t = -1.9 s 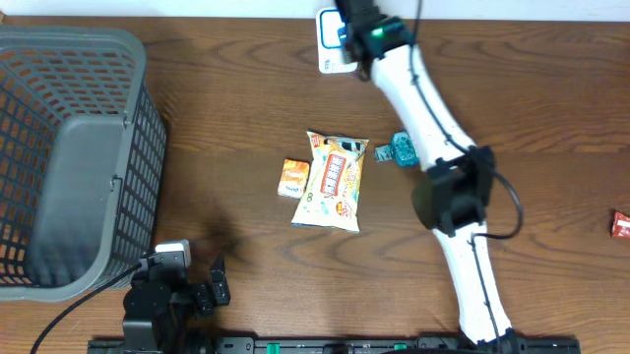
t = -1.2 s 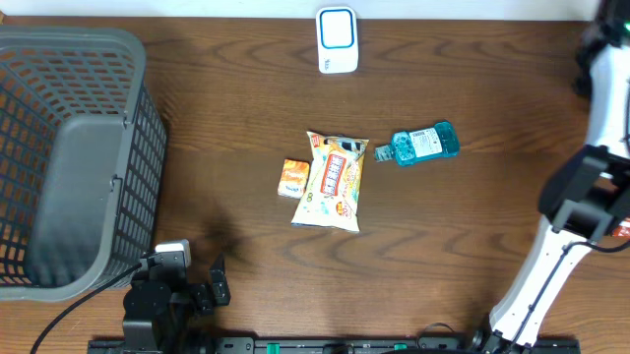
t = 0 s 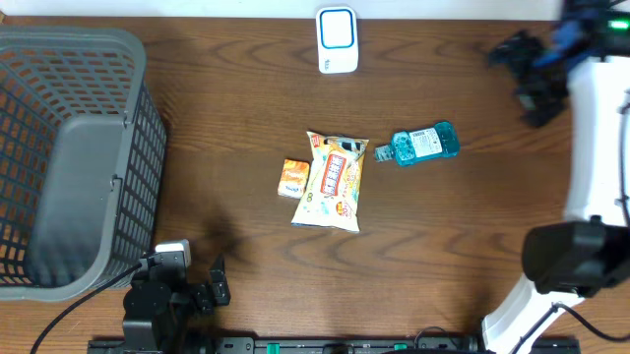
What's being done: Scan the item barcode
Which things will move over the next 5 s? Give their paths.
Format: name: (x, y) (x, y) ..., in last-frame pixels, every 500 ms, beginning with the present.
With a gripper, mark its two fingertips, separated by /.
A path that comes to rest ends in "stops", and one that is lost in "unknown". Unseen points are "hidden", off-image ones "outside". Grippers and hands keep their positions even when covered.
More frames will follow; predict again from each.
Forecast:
teal mouthwash bottle: (421, 145) (421, 145) (421, 145) (410, 141) (394, 136) (367, 124) (381, 118) (382, 108) (380, 103) stops
robot's right gripper: (481, 69)/(509, 115) (380, 110)/(401, 149) (377, 140)/(387, 162) (379, 155)/(381, 158) (360, 137)/(363, 142) (344, 115)/(345, 121) (374, 97)/(375, 103) (392, 84)/(391, 93) (402, 78)/(400, 94) (408, 52)/(406, 82) (467, 11)/(475, 34)

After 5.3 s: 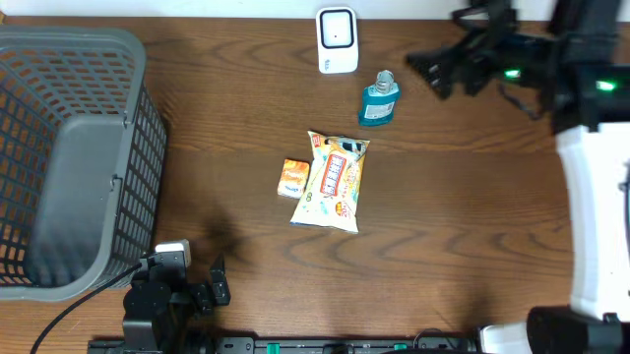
teal mouthwash bottle: (379, 101) (378, 101) (378, 101) (377, 101) (376, 100) (374, 98) (383, 107) (393, 115) (398, 138) (401, 162) (374, 195)
robot's right gripper: (407, 58)/(448, 21) (394, 97)/(420, 49) (383, 102)/(402, 60) (374, 105)/(390, 67) (369, 103)/(382, 70) (370, 93)/(374, 84) (372, 100)/(377, 92) (392, 100)/(400, 92) (401, 124)/(410, 118) (401, 144)/(409, 141) (372, 176)/(380, 169)

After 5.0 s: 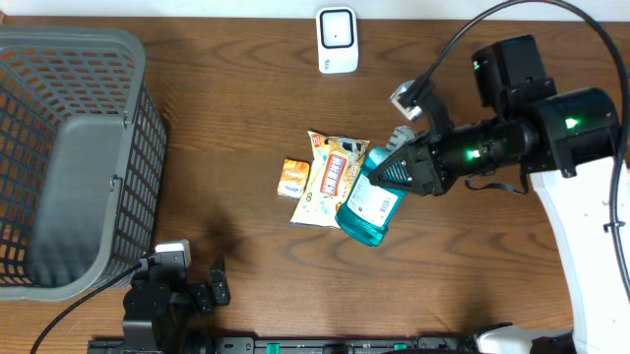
teal mouthwash bottle: (374, 195) (387, 146) hidden hidden (348, 10) (340, 9) (358, 28) (466, 61) hidden hidden hidden
robot's right gripper: (372, 176)/(380, 169) (386, 126)/(400, 120) (362, 72)/(375, 65) (348, 29)/(358, 21) (330, 7)/outside (323, 10)/(329, 2) (329, 27)/(334, 18) (462, 30)/(473, 22) (594, 104)/(608, 103) (592, 117)/outside (474, 53)/(517, 69)

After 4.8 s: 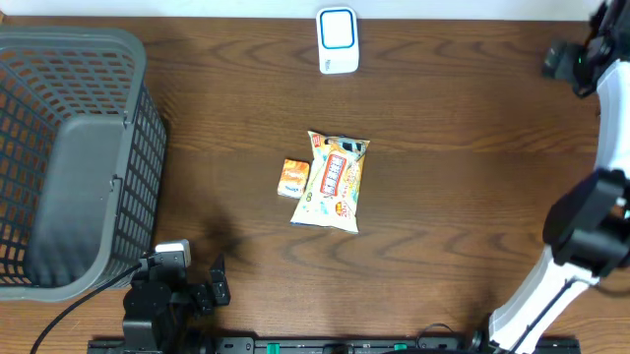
yellow snack bag: (332, 183) (332, 183) (332, 183) (339, 183) (330, 186) (309, 204) (292, 233) (286, 239) (302, 232) (330, 221) (366, 200)
robot's right gripper: (546, 57)/(596, 71) (350, 114)/(392, 126) (297, 176)/(337, 176) (321, 182)/(341, 183) (330, 181)/(330, 181) (333, 179)/(333, 179) (308, 205)/(321, 205) (283, 231)/(325, 229) (290, 237)/(310, 238) (353, 225)/(353, 225) (408, 171)/(409, 171)

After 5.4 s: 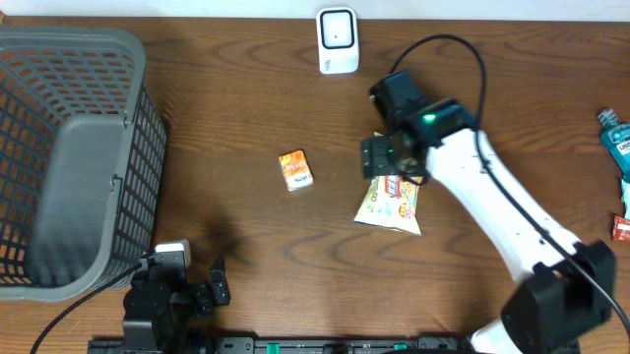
yellow snack bag: (393, 184) (394, 185) (419, 184) (411, 188) (277, 218) (249, 246) (242, 256) (241, 262) (324, 204) (372, 193) (379, 197)
small orange pack: (295, 170) (295, 170) (295, 170) (290, 173) (253, 189) (250, 190) (249, 190) (249, 191) (311, 141) (334, 123) (334, 123)
robot's right gripper: (367, 166)/(408, 166) (369, 188)/(395, 189) (398, 185)/(418, 185) (405, 186)/(405, 186) (313, 184)/(313, 184) (304, 190)/(324, 183) (251, 234)/(283, 228) (252, 250)/(252, 250) (352, 181)/(352, 181) (380, 181)/(406, 174) (352, 150)/(394, 149)

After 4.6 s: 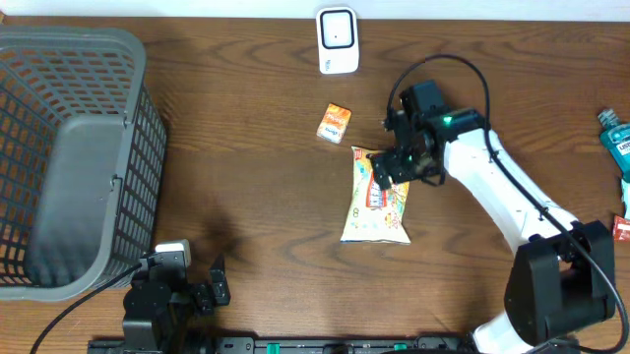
yellow snack bag: (379, 197) (379, 197) (381, 198) (379, 198) (358, 193) (322, 183) (307, 179) (300, 178) (311, 195) (353, 192) (395, 190)
robot's right gripper: (376, 179)/(418, 167) (346, 167)/(385, 170) (351, 205)/(394, 208) (381, 197)/(381, 197) (327, 202)/(327, 202) (354, 186)/(355, 186) (311, 178)/(351, 189) (303, 160)/(331, 174) (333, 184)/(333, 184) (442, 176)/(442, 176) (455, 159)/(455, 159)

